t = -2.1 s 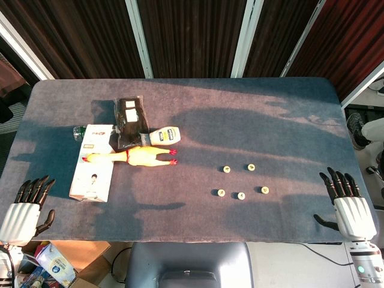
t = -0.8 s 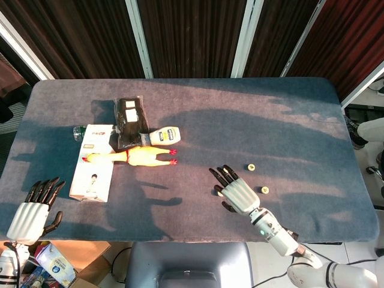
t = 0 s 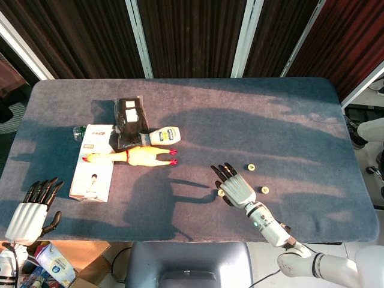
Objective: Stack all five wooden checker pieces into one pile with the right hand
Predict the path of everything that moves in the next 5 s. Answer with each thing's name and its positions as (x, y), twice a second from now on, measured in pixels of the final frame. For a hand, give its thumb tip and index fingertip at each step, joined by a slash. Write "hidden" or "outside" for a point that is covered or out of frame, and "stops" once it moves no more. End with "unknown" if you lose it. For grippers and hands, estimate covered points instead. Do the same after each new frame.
round wooden checker piece: (221, 193) (221, 193) (223, 192) (243, 193) stops
right robot hand: (223, 196)/(218, 186) (223, 197)/(218, 188) (223, 196)/(219, 188) (244, 197)/(240, 188) (244, 199)/(240, 190) (243, 200)/(239, 190) (247, 199)/(241, 187) (260, 194)/(255, 182) (267, 194)/(262, 183) stops

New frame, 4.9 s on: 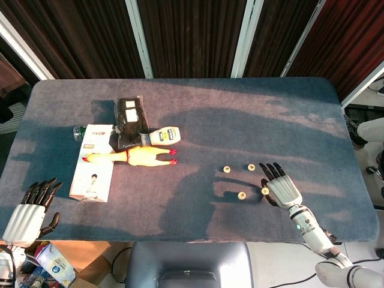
round wooden checker piece: (265, 191) (255, 190) (246, 193) (243, 194) stops
round wooden checker piece: (251, 167) (251, 167) (251, 167) (251, 167) (251, 167) (251, 167) (251, 167) (251, 167) (251, 167) (245, 178) (243, 192)
right robot hand: (266, 196)/(263, 186) (256, 194)/(253, 185) (248, 197)/(245, 188) (245, 198)/(241, 189) (248, 195)/(242, 183) (259, 181)/(254, 166) (253, 173)/(250, 161) (251, 172)/(249, 162) (251, 172)/(249, 162) (246, 182)/(243, 173) (244, 196)/(240, 187)

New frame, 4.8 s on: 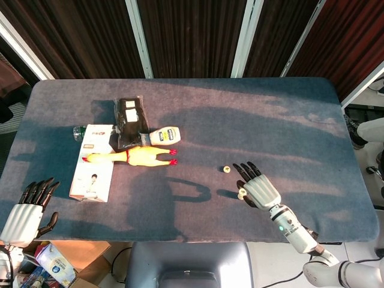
round wooden checker piece: (227, 169) (227, 169) (227, 169) (227, 169) (227, 169) (227, 169) (227, 169) (227, 169) (226, 173) (235, 187) (247, 191)
right robot hand: (244, 196)/(239, 187) (244, 197)/(240, 188) (245, 197)/(239, 187) (246, 194)/(240, 182) (243, 176)/(238, 163) (230, 173)/(226, 160) (228, 174)/(224, 163) (228, 174)/(225, 164) (227, 177)/(224, 168) (237, 191)/(233, 181) (249, 195)/(245, 186)

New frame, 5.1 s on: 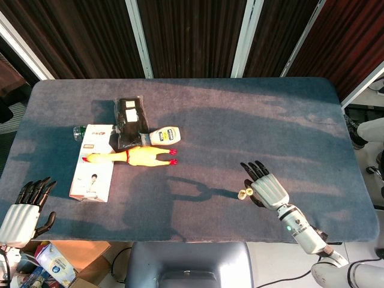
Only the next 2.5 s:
right robot hand: (251, 196)/(247, 187) (247, 197)/(242, 188) (245, 197)/(242, 188) (246, 196)/(241, 186) (269, 208)/(264, 185) (291, 220)/(287, 185)

